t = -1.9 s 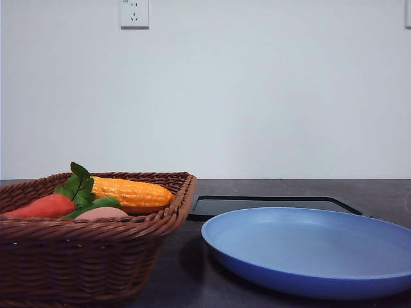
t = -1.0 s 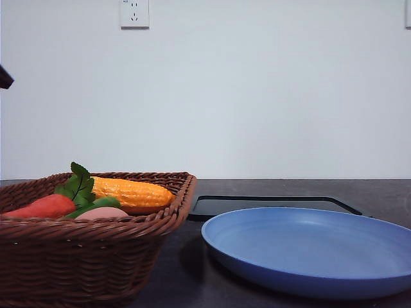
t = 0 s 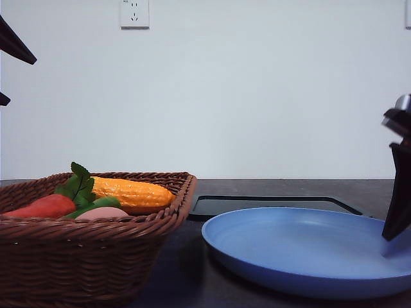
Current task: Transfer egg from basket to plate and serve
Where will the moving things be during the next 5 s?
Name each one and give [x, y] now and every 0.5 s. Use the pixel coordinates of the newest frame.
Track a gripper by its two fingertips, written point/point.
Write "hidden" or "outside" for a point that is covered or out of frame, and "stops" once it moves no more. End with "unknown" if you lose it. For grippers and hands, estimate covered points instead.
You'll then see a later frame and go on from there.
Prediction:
brown egg: [102, 224] [102, 224] [102, 224] [102, 224] [102, 224] [102, 224] [105, 215] [173, 82] [240, 95] [284, 135] [289, 159]
blue plate: [317, 252] [315, 236] [316, 220] [321, 211] [323, 209] [323, 209] [322, 207] [322, 196] [314, 192] [308, 191] [308, 191]
robot's left gripper: [13, 97]/[31, 68] [11, 101]/[33, 65] [43, 89]/[70, 58] [90, 181]/[125, 172] [102, 243]/[138, 243] [114, 254]/[138, 256] [111, 254]/[126, 256] [156, 107]/[169, 106] [261, 75]/[278, 68] [302, 150]/[322, 148] [309, 165]/[329, 164]
robot's right gripper: [389, 240]/[410, 254] [392, 250]/[392, 250] [394, 207]/[394, 207] [401, 204]/[401, 204] [401, 204]/[401, 204] [400, 203]/[400, 203] [399, 203]/[399, 203] [403, 197]/[403, 197] [401, 189]/[401, 189] [390, 196]/[390, 196] [390, 195]/[390, 195]

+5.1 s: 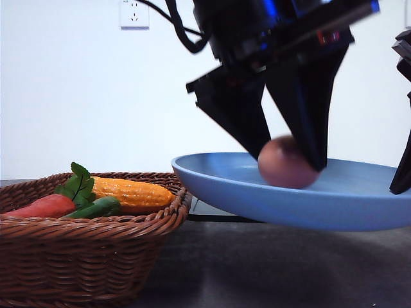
brown egg: [289, 162] [297, 171] [293, 142] [292, 149] [274, 183] [272, 192] [273, 194] stops
blue plate: [308, 191] [308, 194] [306, 166] [290, 163] [276, 190] [275, 195] stops
robot's left gripper: [308, 177]/[329, 177] [295, 185]/[344, 186] [236, 84]/[274, 71] outside outside outside outside outside [40, 30]/[40, 30] outside outside
robot's right gripper: [390, 195]/[390, 195] [390, 196]/[390, 196] [386, 176]/[386, 176] [350, 161]/[350, 161] [323, 192]/[323, 192] [317, 198]/[329, 206] [324, 176]/[338, 185] [354, 97]/[354, 97] [329, 21]/[329, 21] [355, 79]/[355, 79] [358, 94]/[358, 94]

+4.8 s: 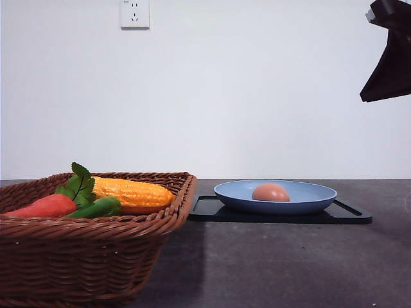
robot's right gripper: [358, 94]/[358, 94] [358, 94]/[358, 94] [358, 94]/[358, 94] [357, 93]/[357, 93] [359, 94]/[359, 94] [390, 71]/[390, 71] outside outside stops

